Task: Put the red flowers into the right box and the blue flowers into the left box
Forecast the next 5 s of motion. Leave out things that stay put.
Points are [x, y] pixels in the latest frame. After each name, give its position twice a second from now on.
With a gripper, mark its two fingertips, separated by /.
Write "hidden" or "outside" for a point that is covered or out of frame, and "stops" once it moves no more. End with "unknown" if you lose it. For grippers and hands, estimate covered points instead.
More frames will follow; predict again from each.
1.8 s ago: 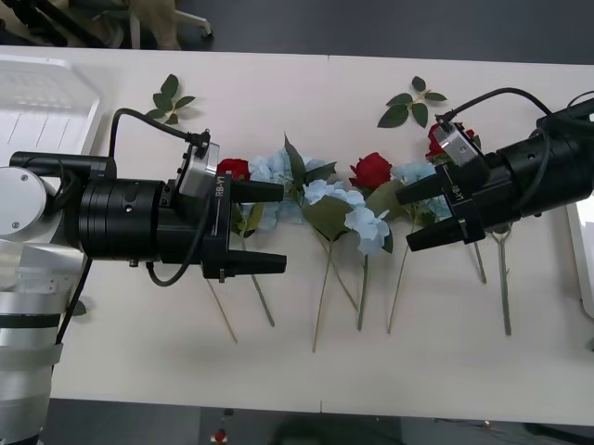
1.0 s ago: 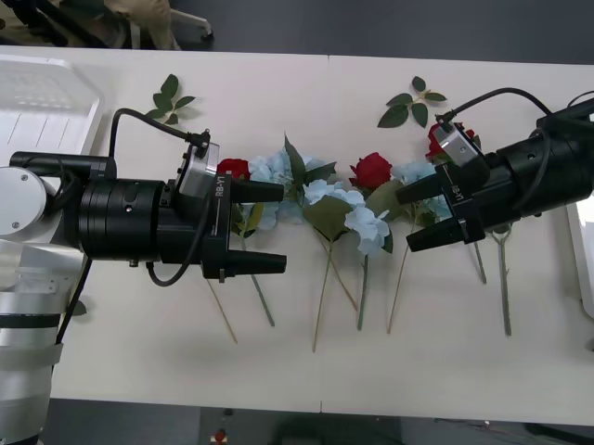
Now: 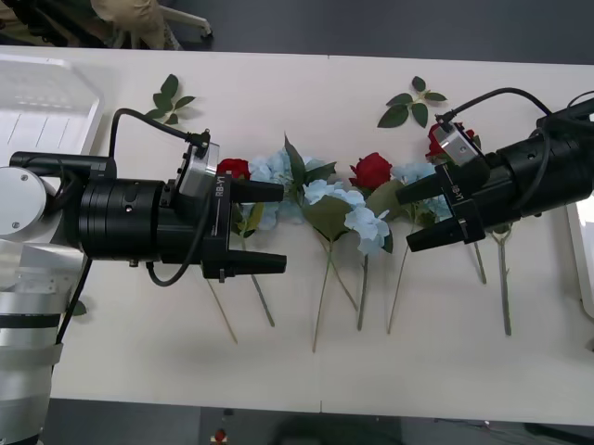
left gripper: [283, 192]/[286, 264] [283, 192]/[286, 264] [283, 192]/[286, 264] [283, 192]/[286, 264] [278, 198]/[281, 269] [210, 215]/[235, 238] [187, 221]/[206, 228] [183, 226]/[209, 229] [179, 232]/[212, 229] [180, 238]/[209, 232] [178, 240]/[191, 236]
right gripper: [397, 197]/[407, 243] [397, 197]/[407, 243] [397, 197]/[407, 243] [397, 197]/[407, 243] [392, 222]/[402, 269] [413, 203]/[425, 253] [456, 194]/[486, 203] [477, 200]/[503, 207] [499, 206]/[521, 211] [503, 207]/[525, 212] [493, 205]/[513, 209]

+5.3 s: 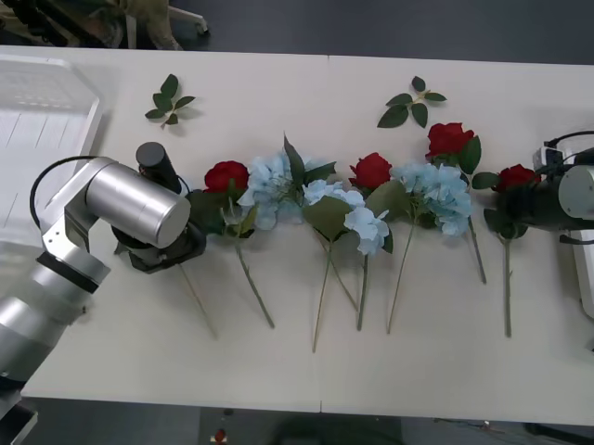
blue hydrangea: [171, 221] [162, 197] [134, 130] hidden [5, 180] [6, 183] [6, 185] hidden [6, 185] stops
red rose: [461, 178] [461, 178] [461, 178] [461, 178] [461, 178] [461, 178] [461, 178] [461, 178] [461, 179] [459, 183] [476, 173]
red rose: [235, 222] [226, 225] stops
left gripper: [167, 237]/[174, 236] [158, 211]/[164, 211] [115, 154]/[122, 156] outside outside outside outside [190, 193]/[226, 196] [206, 220]/[244, 219] [204, 228]/[240, 225] [204, 229]/[232, 226]
right gripper: [501, 206]/[510, 208] [513, 203]/[520, 205] outside outside outside outside [480, 152]/[508, 150] [440, 161]/[473, 164] [428, 167]/[462, 174] [433, 170]/[458, 175] [465, 161]/[472, 162]

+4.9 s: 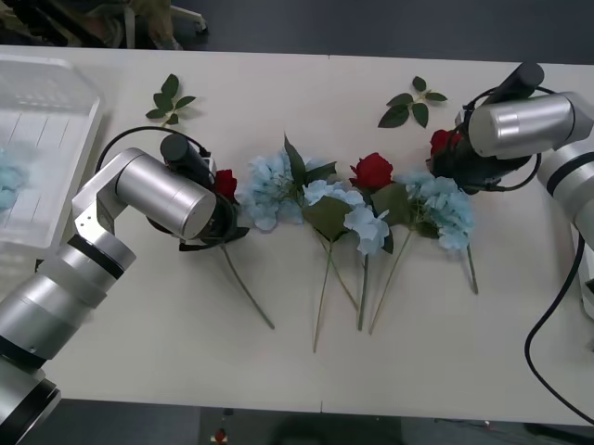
red rose: [459, 186] [542, 121] hidden hidden hidden hidden hidden hidden hidden hidden hidden
red rose: [224, 226] [215, 235] [210, 191] [297, 115] [394, 84] [427, 84] [433, 76] [433, 68] stops
left gripper: [204, 229]/[236, 225] [205, 229]/[216, 228] [201, 187]/[208, 187] [281, 132]/[288, 135] [385, 101]/[391, 106] [420, 99]/[426, 105] [426, 90]/[433, 95] [428, 78]/[435, 84] [429, 74]/[435, 80] stops
right gripper: [447, 172]/[455, 174] [534, 114]/[541, 115] outside outside outside outside outside [545, 190]/[546, 217] [485, 187]/[494, 216] [425, 182]/[439, 215] [376, 177]/[391, 212]

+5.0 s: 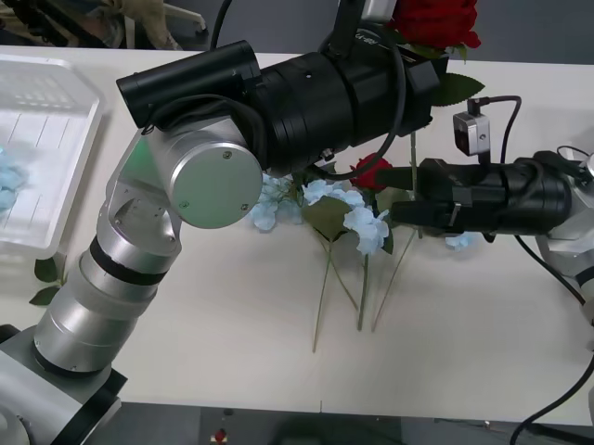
red rose: [433, 64] [431, 64] [432, 60] [433, 60] [494, 72] [562, 75] [590, 70] hidden [591, 193] hidden hidden
blue hydrangea: [288, 199] [288, 199] [288, 199] [288, 199] [288, 199] [288, 199] [288, 199] [288, 199] [293, 206] [304, 222] [275, 195]
blue hydrangea: [342, 234] [342, 234] [342, 234] [342, 234] [342, 234] [342, 234] [342, 234] [342, 234] [346, 239] [355, 252] [344, 247]
left gripper: [429, 73]/[435, 79] [428, 71]/[440, 77] [419, 59]/[463, 70] [404, 39]/[484, 66] [355, 66]/[415, 85] [276, 156]/[297, 161] [251, 177]/[269, 182] [257, 181]/[279, 188] [276, 181]/[297, 185] [299, 210]/[314, 213] [258, 178]/[265, 181]
right gripper: [376, 177]/[391, 212] [355, 189]/[359, 204] [359, 188]/[361, 195] [378, 186]/[379, 192] [475, 186]/[477, 192] [555, 194]/[557, 199] outside outside outside [517, 219]/[540, 213] [417, 219]/[444, 222]

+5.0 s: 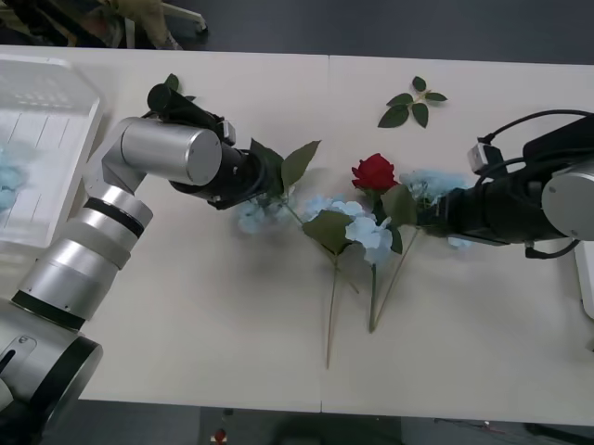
blue hydrangea: [275, 195] [247, 191] [109, 121] [7, 23] hidden [6, 104] [17, 127] [21, 134] stops
blue hydrangea: [344, 247] [343, 246] [276, 294] [254, 319] [254, 313] stops
blue hydrangea: [430, 218] [430, 218] [433, 217] [434, 216] [425, 200] [447, 177] [508, 137] [498, 127] [469, 125] [407, 102] [376, 82]
red rose: [377, 219] [377, 219] [381, 219] [382, 220] [376, 204] [359, 206] stops
left gripper: [258, 178]/[265, 181] [245, 173]/[251, 176] [94, 84]/[101, 87] outside outside outside outside outside [188, 92]/[203, 106] [258, 159]/[269, 198] [345, 175]/[360, 214]
right gripper: [417, 219]/[444, 222] [403, 196]/[431, 211] [401, 211]/[431, 221] [399, 217]/[424, 224] [396, 200]/[405, 204] [432, 180]/[436, 185] [487, 152]/[489, 157] [473, 150]/[475, 156] [442, 156]/[444, 163] [375, 134]/[376, 142] [351, 110]/[351, 119]

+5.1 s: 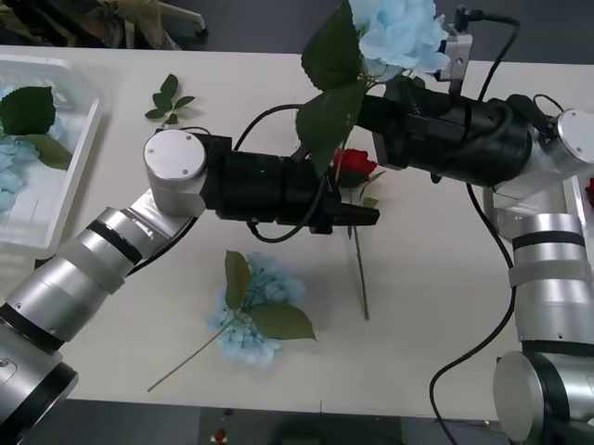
blue hydrangea: [369, 78] [355, 72] [331, 65] [210, 48] [34, 62] [12, 134] [22, 179] [25, 187] stops
left gripper: [362, 178]/[379, 217] [368, 189]/[371, 196] [339, 179]/[342, 185] [257, 156]/[260, 163] [96, 147]/[98, 154] outside outside outside [88, 125]/[85, 162] [136, 196]/[145, 229] [183, 267]/[205, 297]
right gripper: [346, 106]/[346, 114] [334, 100]/[334, 108] [328, 95]/[328, 109] [327, 84]/[327, 126] [369, 105]/[377, 149] [408, 150]/[425, 154] [415, 173]/[436, 170] [377, 188]/[403, 186] [340, 201]/[370, 200] [342, 208]/[367, 206] [344, 215]/[364, 212]

